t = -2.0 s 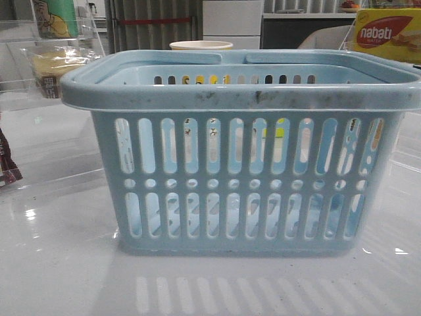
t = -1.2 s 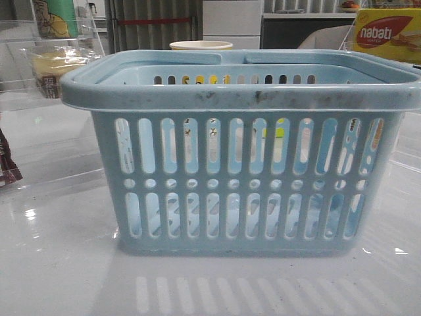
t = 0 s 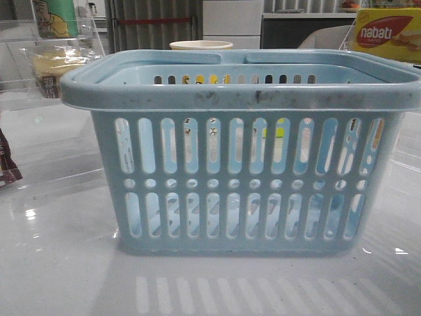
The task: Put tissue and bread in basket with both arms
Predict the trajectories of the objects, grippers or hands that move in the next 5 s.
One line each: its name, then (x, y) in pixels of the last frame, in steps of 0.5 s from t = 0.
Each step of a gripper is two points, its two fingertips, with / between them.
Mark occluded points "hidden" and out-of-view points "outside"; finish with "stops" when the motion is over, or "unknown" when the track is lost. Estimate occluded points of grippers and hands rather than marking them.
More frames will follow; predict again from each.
black tissue pack: hidden hidden hidden hidden hidden hidden hidden hidden hidden (251, 58) (308, 188)
right gripper: outside outside outside outside outside outside outside outside outside (234, 50)/(275, 57) (231, 44)/(282, 50)

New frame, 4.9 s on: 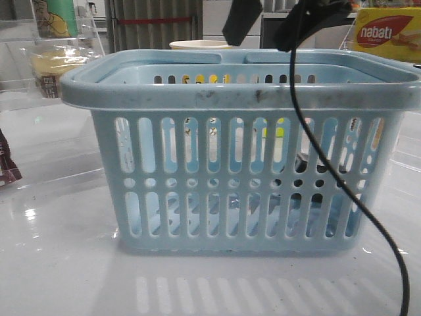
black tissue pack: (308, 183) (307, 205) (307, 215) stops
bread in clear wrapper: (60, 71) (60, 71) (60, 71) (60, 71) (60, 71) (60, 69) (58, 44) (89, 11) (193, 35) (183, 208) (183, 208)
left gripper: outside outside outside outside (19, 60)/(67, 57) (30, 71)/(63, 68) (34, 54)/(50, 52) outside (174, 27)/(188, 21) (158, 32)/(201, 33) outside

